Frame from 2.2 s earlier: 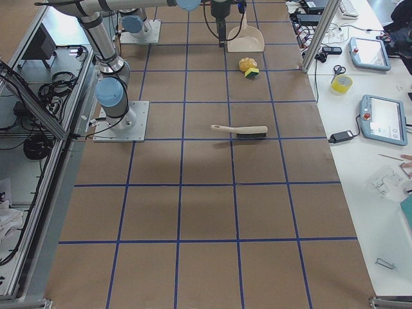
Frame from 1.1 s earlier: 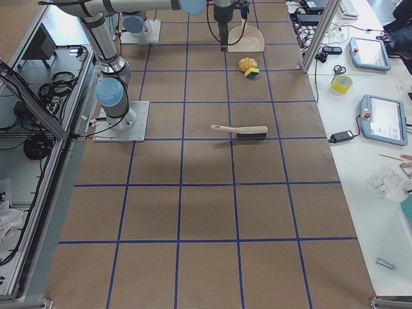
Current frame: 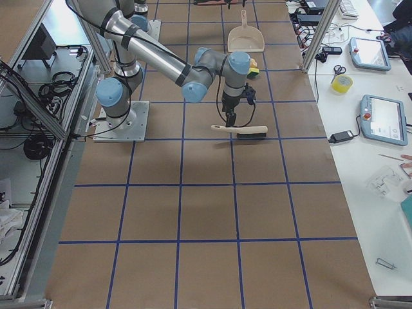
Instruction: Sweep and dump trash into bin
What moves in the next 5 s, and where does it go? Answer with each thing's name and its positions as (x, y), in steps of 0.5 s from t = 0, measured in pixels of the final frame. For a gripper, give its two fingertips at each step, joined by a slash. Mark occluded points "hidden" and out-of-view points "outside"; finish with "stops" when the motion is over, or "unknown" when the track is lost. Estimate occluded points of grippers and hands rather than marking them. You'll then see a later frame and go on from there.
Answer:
beige hand brush: (243, 131) (243, 131) (243, 131) (243, 131) (244, 129) (246, 124) (248, 118) (250, 107) (251, 92) (250, 81) (248, 74)
robot's left gripper: (243, 9)/(230, 11) (249, 11)/(236, 11) (254, 13)/(241, 14) (252, 17)/(240, 18) (249, 19)/(238, 19) (248, 21)/(238, 21) stops
robot's right gripper: (224, 113)/(227, 128) (219, 123)/(222, 137) (218, 123)/(221, 137) (217, 124)/(220, 137) (217, 129)/(219, 135) (218, 129)/(219, 134) (222, 120)/(223, 124) (225, 102)/(225, 105) (229, 86)/(229, 88) (226, 76)/(225, 78) (222, 71)/(221, 73)

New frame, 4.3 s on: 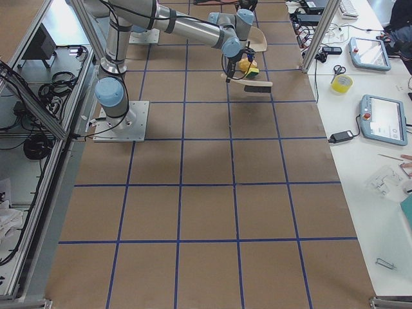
beige hand brush: (251, 84) (249, 77) (247, 70) (245, 63) (243, 59) (242, 56) (241, 52) (240, 47) (238, 41) (238, 37) (239, 33)
yellow-orange lumpy item: (247, 64) (247, 62) (246, 59) (245, 57) (244, 54) (243, 51) (242, 48) (242, 45) (243, 43) stops
yellow-green sponge: (252, 73) (251, 69) (250, 65) (249, 61) (248, 57) (247, 54) (247, 51) (247, 50) (248, 48) (248, 46) (248, 44)
robot's right gripper: (227, 80)/(227, 82) (223, 72)/(223, 75) (222, 66)/(222, 69) (222, 57)/(221, 59) (219, 48)/(218, 51) (219, 47)/(219, 50) (219, 48)/(219, 51) (218, 44)/(218, 47) (217, 36)/(216, 39) (219, 24)/(217, 28) (221, 17)/(219, 20)

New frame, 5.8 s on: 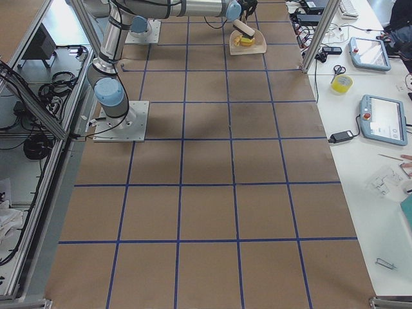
beige hand brush: (240, 26) (241, 28) (242, 29) (243, 30) (244, 31) (248, 37) (249, 51) (250, 67) (251, 84) (252, 101) (253, 119)
beige dustpan: (247, 40) (247, 40) (247, 40) (247, 40) (247, 40) (247, 40) (246, 34) (245, 26) (244, 18) hidden hidden
robot's left gripper: (246, 23)/(241, 23) (245, 23)/(240, 23) (245, 23)/(240, 23) (245, 23)/(240, 23) (245, 23)/(240, 23) (245, 23)/(240, 23) (246, 22)/(241, 22) (245, 17)/(240, 17) (242, 6)/(237, 6) outside outside
robot's right gripper: (222, 10)/(220, 14) (223, 13)/(220, 17) (224, 16)/(222, 20) (227, 15)/(225, 18) (230, 13)/(227, 16) (233, 19)/(230, 22) (236, 38)/(233, 40) (236, 52)/(234, 55) (228, 72)/(227, 75) (224, 93)/(223, 97) (225, 117)/(226, 121)

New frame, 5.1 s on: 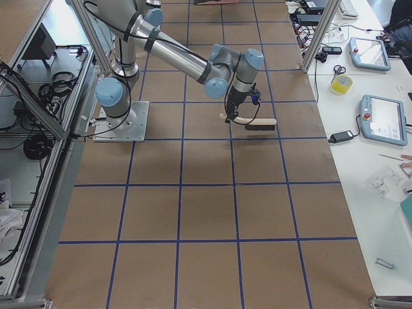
robot's right gripper: (226, 120)/(227, 123) (227, 127)/(227, 131) (227, 125)/(227, 129) (226, 125)/(226, 129) (226, 126)/(226, 130) (226, 124)/(227, 132) (232, 120)/(233, 133) (239, 90)/(241, 104) (236, 56)/(240, 67) (228, 37)/(232, 49) (227, 33)/(230, 45)

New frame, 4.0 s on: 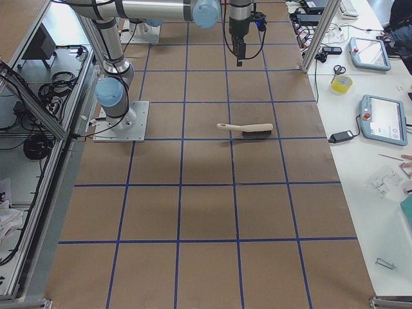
beige dustpan: hidden hidden hidden hidden hidden (248, 16) (248, 23) (247, 31) (246, 34) stops
robot's left gripper: outside outside outside outside outside outside (249, 10)/(245, 9) (249, 16)/(244, 15) (247, 18)/(242, 17) (250, 19)/(242, 18) (249, 11)/(241, 11)
robot's right gripper: (236, 56)/(240, 67) (228, 37)/(232, 49) (227, 33)/(230, 45) (225, 35)/(228, 48) stops

